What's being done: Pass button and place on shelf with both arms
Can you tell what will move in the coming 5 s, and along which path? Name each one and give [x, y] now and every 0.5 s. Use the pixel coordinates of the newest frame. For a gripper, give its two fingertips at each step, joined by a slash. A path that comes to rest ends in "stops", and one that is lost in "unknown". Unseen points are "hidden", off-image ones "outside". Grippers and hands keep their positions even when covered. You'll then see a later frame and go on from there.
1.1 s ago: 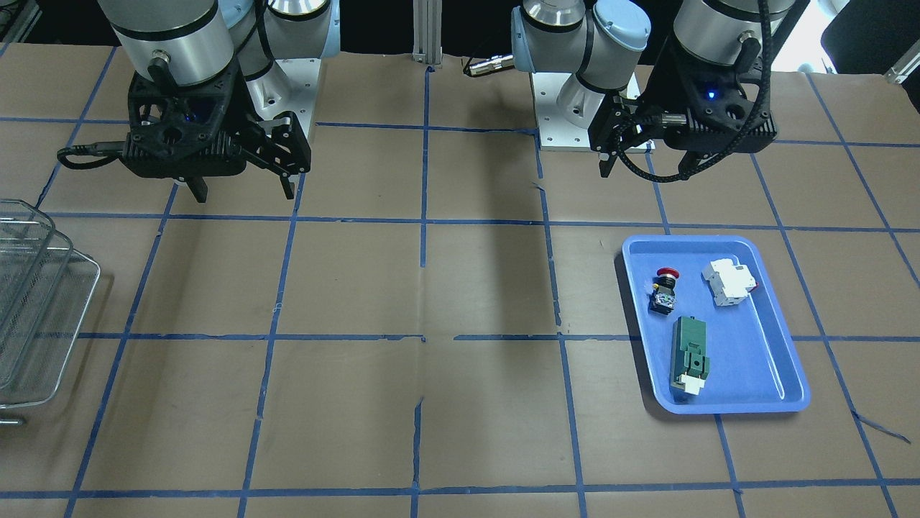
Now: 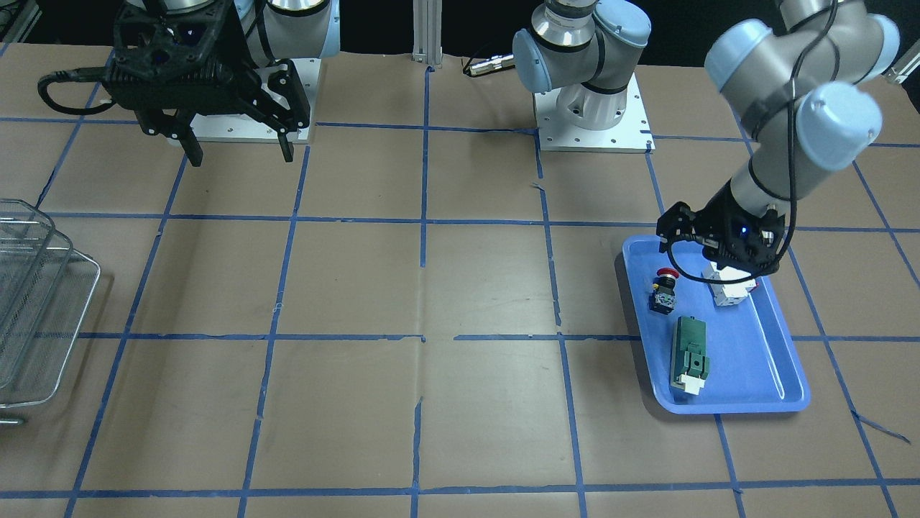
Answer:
red push button: [664, 291] [664, 291] [664, 291] [664, 291] [633, 274] [578, 244] [523, 214] [449, 191] [394, 174] [386, 172] [378, 169]
robot's left gripper: [713, 268]/[661, 252] [695, 289]/[649, 272] [688, 294]/[644, 275] [677, 293]/[645, 279] [674, 292]/[658, 285] [657, 280]/[640, 270] [540, 223]/[526, 207] [437, 186]/[434, 169] [403, 193]/[403, 175] [397, 194]/[397, 176] [389, 187]/[388, 168]
robot's right gripper: [286, 158]/[202, 162] [286, 154]/[202, 158] [283, 157]/[199, 160] [283, 159]/[199, 162] [281, 160]/[198, 164] [263, 163]/[177, 169] [154, 165]/[66, 176] [67, 164]/outside [137, 182]/[102, 212] [244, 174]/[223, 209] [332, 162]/[315, 198]

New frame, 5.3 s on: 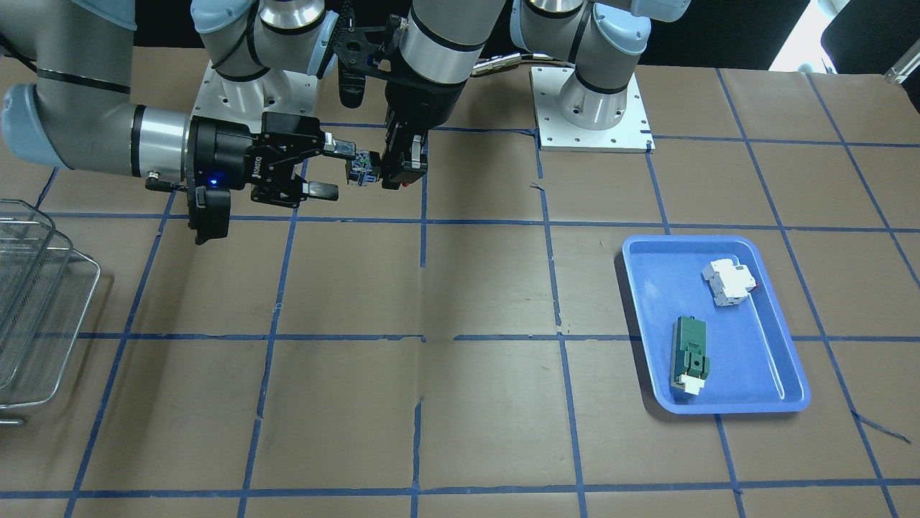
red push button: [374, 168] [374, 167] [374, 166] [358, 167] [335, 169] [237, 186] [95, 213] hidden hidden hidden hidden
robot's left gripper: [388, 184]/[387, 166] [388, 183]/[387, 164] [389, 183]/[387, 164] [392, 185]/[388, 159] [406, 189]/[395, 137] [514, 195]/[482, 141] [613, 186]/[552, 151] [645, 184]/[578, 166] [659, 183]/[591, 172] stops
robot's right gripper: [358, 155]/[342, 193] [366, 154]/[351, 191] [367, 161]/[359, 178] [367, 152]/[360, 167] [355, 155]/[348, 169] [235, 165]/[220, 176] [42, 199]/[16, 203] outside outside outside [62, 209]/outside

